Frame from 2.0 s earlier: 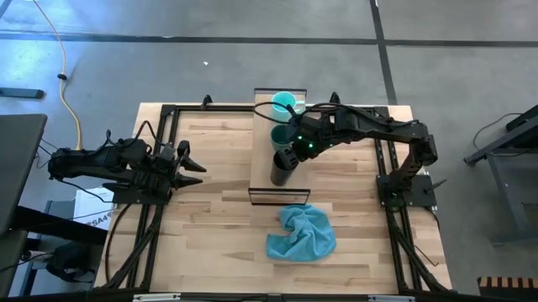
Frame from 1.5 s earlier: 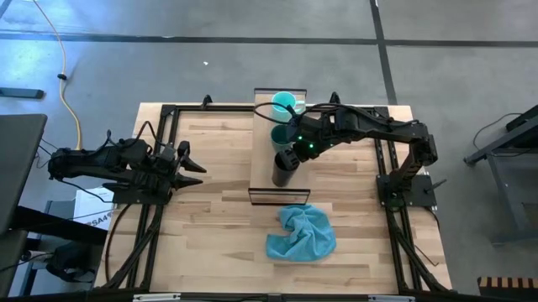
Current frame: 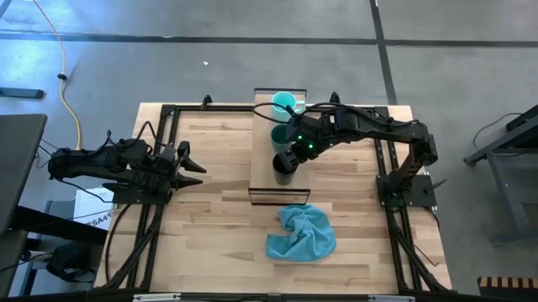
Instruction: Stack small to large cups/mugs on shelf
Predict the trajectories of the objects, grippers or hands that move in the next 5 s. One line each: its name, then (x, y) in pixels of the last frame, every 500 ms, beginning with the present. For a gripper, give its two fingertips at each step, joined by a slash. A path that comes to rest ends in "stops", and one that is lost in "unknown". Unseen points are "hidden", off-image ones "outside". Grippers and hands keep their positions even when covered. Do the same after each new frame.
robot's left gripper: (207, 172)/(203, 182) (207, 173)/(203, 182) (206, 174)/(203, 183) (206, 174)/(203, 183) (206, 174)/(203, 183) (206, 174)/(203, 183) (206, 173)/(203, 182) (205, 163)/(202, 171) (206, 153)/(203, 160) (202, 156)/(197, 164) (201, 150)/(198, 159)
robot's right gripper: (293, 157)/(294, 156) (289, 160)/(291, 159) (288, 159)/(290, 158) (287, 160)/(291, 158) (288, 159)/(292, 157) (290, 159)/(294, 156) (300, 155)/(303, 153) (318, 146)/(320, 142) (339, 140)/(339, 134) (349, 155)/(347, 148) (359, 153)/(358, 146)

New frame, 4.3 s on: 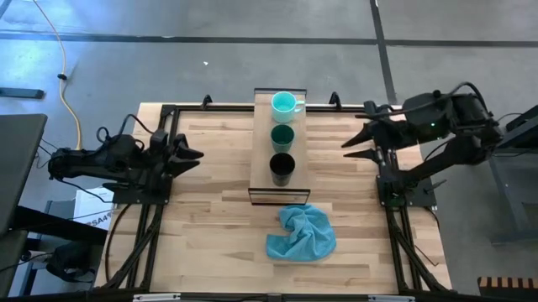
robot's left gripper: (204, 155)/(201, 161) (201, 155)/(196, 164) (201, 134)/(201, 140) (206, 145)/(206, 154) (204, 154)/(202, 165) (201, 162)/(197, 172) (194, 160)/(190, 170) (194, 160)/(190, 170) (204, 166)/(201, 175) (211, 168)/(209, 176) (212, 171)/(211, 179)
robot's right gripper: (344, 155)/(342, 148) (355, 154)/(353, 147) (360, 144)/(360, 137) (352, 151)/(353, 145) (358, 161)/(357, 155) (350, 168)/(349, 162) (351, 167)/(350, 161) (350, 163)/(349, 158) (340, 170)/(339, 166) (337, 174)/(337, 170) (336, 175)/(336, 171)

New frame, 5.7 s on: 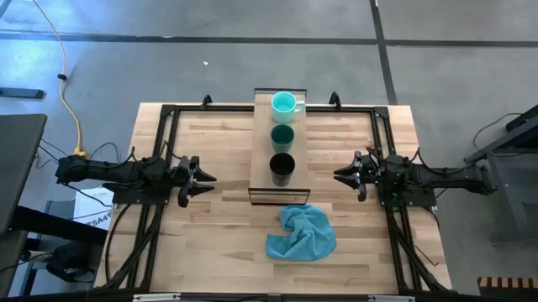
robot's left gripper: (216, 181)/(215, 188) (215, 174)/(213, 183) (212, 169)/(210, 178) (207, 166)/(205, 176) (202, 162)/(200, 173) (209, 168)/(207, 178) (212, 174)/(210, 184) stops

